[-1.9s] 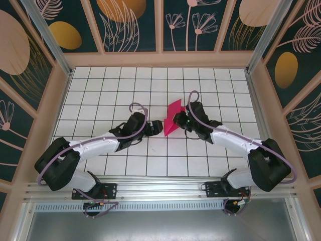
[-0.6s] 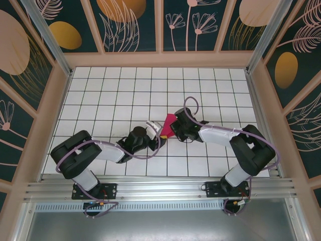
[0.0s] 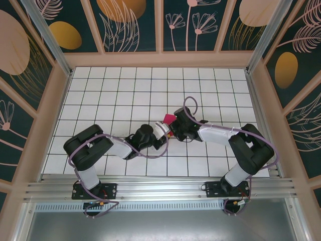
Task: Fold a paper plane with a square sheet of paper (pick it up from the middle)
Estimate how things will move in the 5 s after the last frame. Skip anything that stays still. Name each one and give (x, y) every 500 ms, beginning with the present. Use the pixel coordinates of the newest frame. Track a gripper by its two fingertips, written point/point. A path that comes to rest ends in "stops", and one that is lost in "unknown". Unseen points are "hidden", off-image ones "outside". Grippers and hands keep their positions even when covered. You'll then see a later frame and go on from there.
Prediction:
robot's right gripper: (171, 129)/(172, 129) (173, 125)/(176, 129) (173, 124)/(176, 129) (173, 127)/(173, 128) (170, 126)/(172, 129) (174, 119)/(181, 125) (175, 124)/(180, 128) (173, 125)/(178, 129) (170, 130)/(175, 134) (168, 128)/(173, 132) (167, 127)/(172, 131)

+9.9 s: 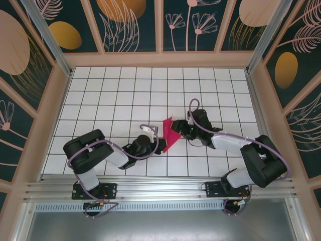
robot's left gripper: (165, 140)/(166, 140) (164, 140)/(165, 140) (164, 141)/(165, 141) (162, 141)/(165, 140) (159, 139)/(163, 138) (166, 135)/(169, 134) (166, 139)/(168, 139) (166, 140)/(168, 139) (158, 133)/(161, 132) (159, 136)/(161, 135) (165, 131)/(167, 131)
robot's right gripper: (172, 126)/(177, 130) (168, 130)/(174, 132) (166, 130)/(173, 132) (167, 129)/(173, 131) (168, 128)/(174, 130) stops

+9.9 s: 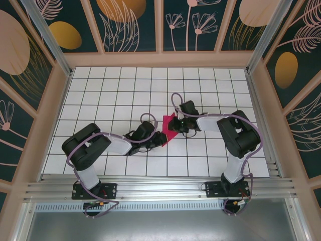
robot's left gripper: (165, 140)/(167, 139) (165, 139)/(167, 138) (165, 141)/(167, 140) (164, 142)/(167, 141) (165, 142)/(166, 142) (164, 147)/(165, 146) (164, 138)/(166, 137) (166, 135)/(167, 134) (163, 138)/(164, 138) stops

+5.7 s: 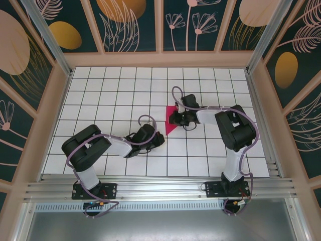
red folded paper: (173, 118) (170, 122) (167, 126) (165, 129) (166, 128) (167, 128) (167, 128) (167, 129) (167, 129) (166, 131) (165, 132)
robot's left gripper: (163, 139)/(163, 139) (160, 135)/(162, 135) (161, 139)/(162, 139) (160, 138)/(160, 138) (160, 139)/(160, 139) (160, 139)/(160, 139) (161, 139)/(161, 139) (161, 139)/(161, 139) (160, 140)/(160, 140) (155, 134)/(161, 133) (153, 134)/(157, 133)
robot's right gripper: (169, 122)/(170, 122) (166, 131)/(167, 131) (163, 133)/(164, 133) (163, 133)/(164, 133) (163, 132)/(163, 133) (163, 131)/(164, 131) (168, 124)/(168, 124) (172, 118)/(173, 118) (178, 107)/(180, 108) (177, 120)/(185, 122) (169, 126)/(175, 129)

